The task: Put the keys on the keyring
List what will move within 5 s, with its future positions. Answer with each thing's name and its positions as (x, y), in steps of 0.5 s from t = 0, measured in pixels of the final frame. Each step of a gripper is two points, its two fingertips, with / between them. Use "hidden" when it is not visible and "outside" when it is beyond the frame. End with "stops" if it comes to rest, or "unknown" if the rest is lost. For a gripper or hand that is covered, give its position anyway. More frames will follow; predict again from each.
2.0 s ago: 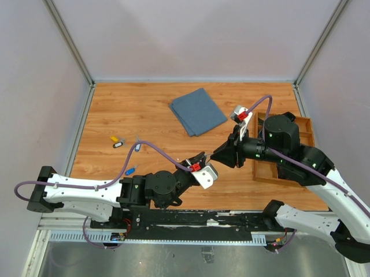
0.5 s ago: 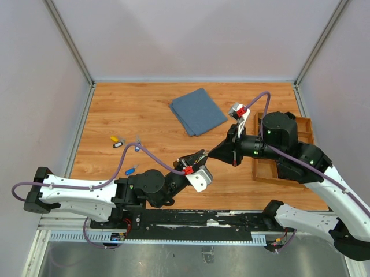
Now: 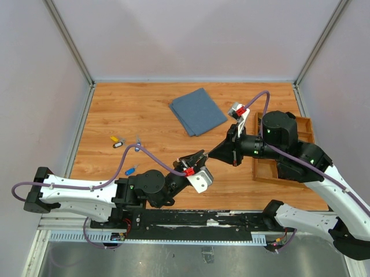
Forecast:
large metal keyring with clips: (204, 156) (206, 158) (207, 156) (200, 145) hidden (175, 154) (172, 154) (173, 155) hidden hidden (175, 154)
key with blue tag: hidden hidden hidden (197, 169) (197, 169) (197, 169) (197, 170) (197, 170) (196, 170) (196, 167) (206, 159)
robot's left gripper: (204, 151)/(207, 155) (207, 153)/(208, 155) (207, 153)/(207, 153) (197, 144)/(197, 144) (177, 135)/(177, 135) (173, 139)/(173, 139) stops
robot's right gripper: (209, 154)/(209, 153) (209, 154)/(209, 153) (211, 153)/(214, 149) (224, 149)/(230, 146) (210, 167)/(216, 165) (201, 167)/(206, 167) (197, 168)/(200, 168) (199, 166)/(202, 166) (198, 166)/(200, 166) (200, 165)/(200, 165) (208, 156)/(208, 155)

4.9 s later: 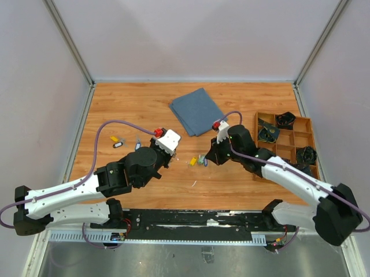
large metal keyring with clips: (173, 156) (181, 148) (191, 147) (194, 149) (194, 150) (194, 150) (195, 150) (195, 149) (197, 150) (200, 156) (197, 155)
key with blue tag: (205, 161) (212, 151) (213, 145) (206, 142) (203, 140) (202, 139) (202, 138) (203, 137) (206, 138) (207, 145) hidden
robot's left gripper: (174, 141)/(174, 141) (182, 135)/(182, 135) (194, 132)/(194, 132) (197, 134)/(197, 134) (197, 135)/(197, 135) (197, 135)/(197, 135) (197, 135)/(197, 135) (197, 135)/(197, 135) (201, 139)/(201, 139) (204, 146)/(204, 146) (200, 144)/(200, 144)
robot's right gripper: (206, 156)/(207, 156) (217, 148)/(218, 148) (214, 143)/(214, 143) (208, 138)/(208, 138) (204, 134)/(204, 134) (202, 134)/(202, 134) (203, 132)/(203, 132) (205, 129)/(205, 129) (205, 130)/(205, 130) (204, 137)/(206, 134) (216, 135)/(222, 128)

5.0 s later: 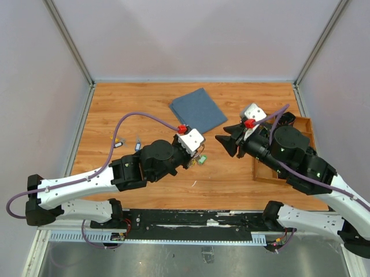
large metal keyring with clips: (197, 155) (197, 155) (198, 155) (198, 155) (204, 156) (217, 173) (218, 182) (198, 180) (185, 178) stops
key with blue tag: hidden hidden hidden hidden hidden hidden (213, 181) (192, 179) (177, 177) stops
robot's left gripper: (200, 144)/(200, 144) (199, 143)/(199, 143) (200, 144)/(200, 144) (200, 144)/(200, 144) (192, 139)/(205, 154) (174, 128)/(194, 141) (158, 126)/(179, 135) (147, 128)/(169, 135) (153, 133)/(174, 140) (156, 136)/(176, 143) (156, 136)/(176, 143)
robot's right gripper: (215, 135)/(222, 128) (203, 143)/(210, 140) (200, 141)/(204, 140) (200, 140)/(201, 140) (206, 143)/(206, 143) (221, 156)/(222, 155) (211, 173)/(211, 173) (172, 167)/(175, 164) (196, 166)/(199, 163) (195, 184)/(199, 180) (193, 185)/(196, 182)

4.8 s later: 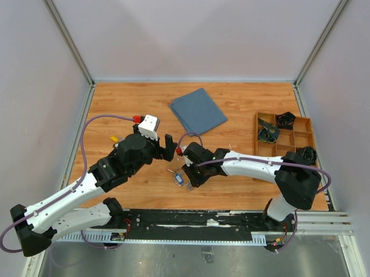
large metal keyring with clips: (184, 178) (184, 178) (183, 178) (188, 179) (193, 179) (196, 170) (199, 162) (200, 163) (200, 165) stops
key with blue tag: (177, 177) (177, 177) (177, 177) (183, 183) (189, 187) (193, 178) (198, 170) (198, 170) (199, 170) hidden hidden
robot's left gripper: (156, 136)/(176, 143) (157, 136)/(177, 143) (157, 136)/(177, 143) (157, 136)/(177, 143) (158, 133)/(177, 144) (172, 137)/(187, 154) (188, 139)/(201, 164) (199, 149)/(208, 172) (200, 156)/(205, 173) (201, 157)/(205, 167) (203, 162)/(204, 165)
robot's right gripper: (193, 185)/(196, 182) (193, 186)/(195, 183) (193, 187)/(196, 184) (194, 183)/(194, 183) (200, 176)/(200, 176) (205, 163)/(205, 162) (208, 163)/(208, 163) (208, 166)/(208, 165) (208, 167)/(208, 167) (207, 170)/(207, 170) (206, 171)/(206, 171)

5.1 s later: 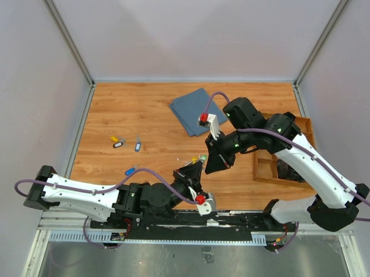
robot's left gripper: (203, 164)/(203, 165) (202, 164)/(202, 164) (200, 159)/(200, 159) (200, 158)/(200, 158) (200, 157)/(200, 157) (198, 153)/(202, 159) (200, 153)/(204, 159) (202, 156)/(203, 158) stops
robot's right gripper: (206, 171)/(206, 171) (207, 166)/(209, 163) (213, 153)/(217, 148) (205, 153)/(209, 148) (202, 155)/(203, 155) (203, 155)/(203, 154) (202, 155)/(203, 155) (202, 155)/(202, 155) (206, 152)/(208, 149) (208, 151)/(210, 149) (205, 156)/(207, 152)

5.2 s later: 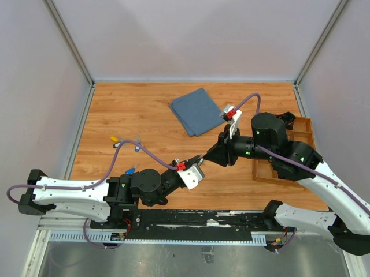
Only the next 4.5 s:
robot's right gripper: (204, 156)/(206, 153) (206, 153)/(209, 150) (209, 154)/(211, 152) (217, 151)/(221, 147) (203, 156)/(206, 151) (200, 158)/(203, 154) stops

